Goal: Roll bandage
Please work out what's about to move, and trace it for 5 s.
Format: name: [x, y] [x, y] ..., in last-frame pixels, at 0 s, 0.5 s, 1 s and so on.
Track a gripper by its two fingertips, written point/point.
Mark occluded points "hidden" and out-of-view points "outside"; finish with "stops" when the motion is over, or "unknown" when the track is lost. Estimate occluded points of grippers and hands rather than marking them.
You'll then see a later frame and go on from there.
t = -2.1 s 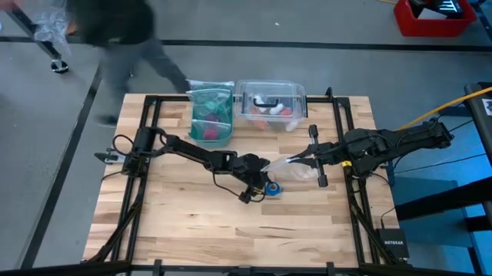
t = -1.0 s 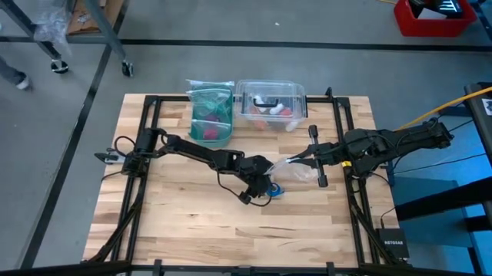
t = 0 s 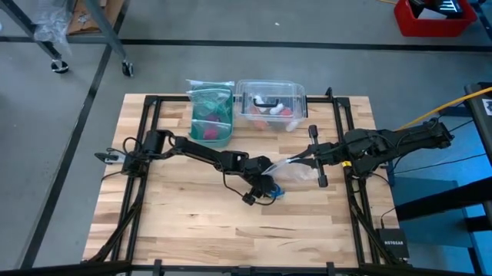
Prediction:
blue bandage roll: [274, 190] [274, 189] [274, 189] [276, 189] [278, 191] [288, 175] [288, 172] [288, 168] stops
clear zip bag: [291, 169] [291, 169] [289, 164] [285, 153] [300, 151] [307, 159] [312, 160] [313, 164] [312, 166] [311, 169] [312, 172]
robot's left gripper: [274, 190]/[269, 196] [272, 190]/[270, 194] [270, 191]/[270, 192] [272, 191]/[272, 191] [271, 201]/[271, 201] [285, 177]/[285, 177] [284, 173]/[284, 174] stops
robot's right gripper: [289, 160]/[289, 160] [289, 160]/[289, 160] [289, 160]/[289, 160] [297, 154]/[297, 154] [305, 141]/[305, 141] [306, 155]/[306, 155] [310, 160]/[310, 160] [309, 164]/[309, 163] [304, 166]/[304, 166] [298, 167]/[298, 167] [296, 167]/[296, 167]

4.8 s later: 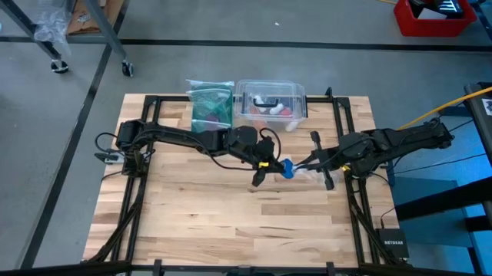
blue bandage roll: [287, 169] [290, 165] [291, 155] [294, 162] [294, 158] [299, 148] [301, 132] [301, 137] [301, 138] [300, 134] [300, 134]
clear zip bag: [311, 172] [313, 173] [314, 166] [313, 166] [317, 166] [324, 162] [317, 156] [315, 149] stops
robot's left gripper: [284, 171]/[284, 171] [287, 168]/[287, 168] [289, 156]/[289, 156] [290, 166]/[290, 166] [291, 160]/[291, 160] [294, 152]/[294, 152] [297, 138]/[297, 138] [297, 143]/[297, 143] stops
robot's right gripper: [296, 166]/[296, 166] [296, 168]/[296, 168] [298, 168]/[298, 168] [297, 159]/[297, 159] [303, 159]/[303, 159] [313, 155]/[313, 155] [318, 151]/[318, 151] [319, 144]/[319, 144] stops

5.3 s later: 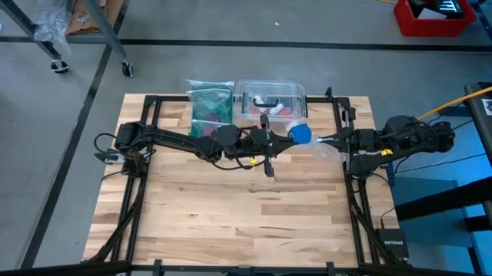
blue bandage roll: [300, 134] [300, 142] [301, 149] [300, 150] [300, 150] [302, 148] [305, 147] [303, 145] [300, 143] [299, 145] [298, 148]
robot's left gripper: [296, 141]/[296, 141] [297, 150]/[297, 150] [297, 156]/[297, 156] [297, 156]/[297, 156] [297, 154]/[297, 158] [297, 147]/[297, 160] [293, 146]/[292, 159] [287, 141]/[287, 154] [286, 135]/[287, 148] [287, 142]/[287, 152] [284, 145]/[284, 145]
robot's right gripper: [318, 141]/[318, 141] [317, 136]/[317, 136] [308, 139]/[308, 139] [308, 141]/[308, 141] [301, 146]/[301, 146] [305, 144]/[304, 144] [316, 130]/[316, 130] [323, 127]/[323, 127] [320, 129]/[320, 129] [319, 131]/[319, 131] [321, 135]/[321, 135]

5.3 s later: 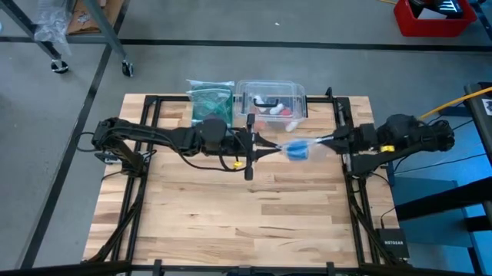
blue bandage roll: [298, 150] [293, 163] [292, 168] [289, 173] [288, 173] [288, 172] [289, 173] [291, 173] stops
clear zip bag: [304, 150] [294, 162] [292, 167] [291, 170] stops
robot's left gripper: [280, 147]/[280, 149] [278, 156]/[277, 167] [280, 154]/[279, 166] [284, 157]/[283, 168] [282, 161]/[282, 165] [281, 163]/[281, 163] [281, 163]/[281, 163] [280, 163]/[280, 164] [271, 167]/[271, 168] [261, 170]/[261, 171] [269, 167]/[269, 171]
robot's right gripper: [316, 141]/[316, 141] [295, 158]/[295, 158] [288, 162]/[288, 162] [281, 165]/[281, 165] stops

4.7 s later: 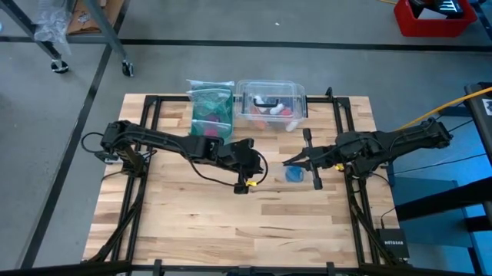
blue bandage roll: [294, 173] [293, 174] [289, 173] [279, 168] [247, 145] [213, 135] [207, 138] [213, 141] [218, 144] stops
clear zip bag: [292, 172] [291, 172] [289, 171] [283, 167] [254, 143] [220, 132] [212, 133] [216, 134] [221, 134] stops
green bin with zip bags: [211, 117] [211, 117] [211, 117] [211, 117] [211, 117] [211, 117] [212, 118] [215, 121] [218, 124] stops
robot's left gripper: [261, 170]/[261, 171] [271, 166]/[270, 175] [273, 166]/[271, 178] [273, 165]/[273, 166] [246, 140]/[246, 140] [215, 123]/[215, 123] [198, 124]/[198, 124] [211, 121]/[211, 121] [215, 131]/[216, 134] [216, 125]/[219, 133] [196, 116]/[200, 124]
robot's right gripper: [284, 165]/[284, 165] [284, 165]/[284, 165] [284, 165]/[284, 165] [284, 166]/[284, 165] [299, 156]/[298, 153] [322, 146]/[322, 144] [328, 147]/[328, 145] [325, 143]/[325, 140] stops

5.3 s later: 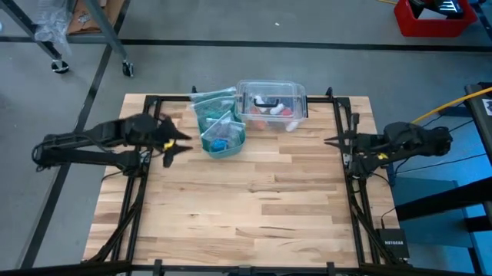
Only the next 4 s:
robot's left gripper: [192, 137]/[193, 146] [204, 156]/[203, 164] [203, 159]/[202, 167] [202, 160]/[201, 168] [202, 160]/[201, 169] [197, 165]/[196, 173] [197, 161]/[196, 169] [192, 154]/[191, 164] [192, 154]/[191, 163]
robot's right gripper: [323, 142]/[323, 140] [308, 159]/[308, 157] [305, 162]/[306, 160] [306, 169]/[306, 168] stops

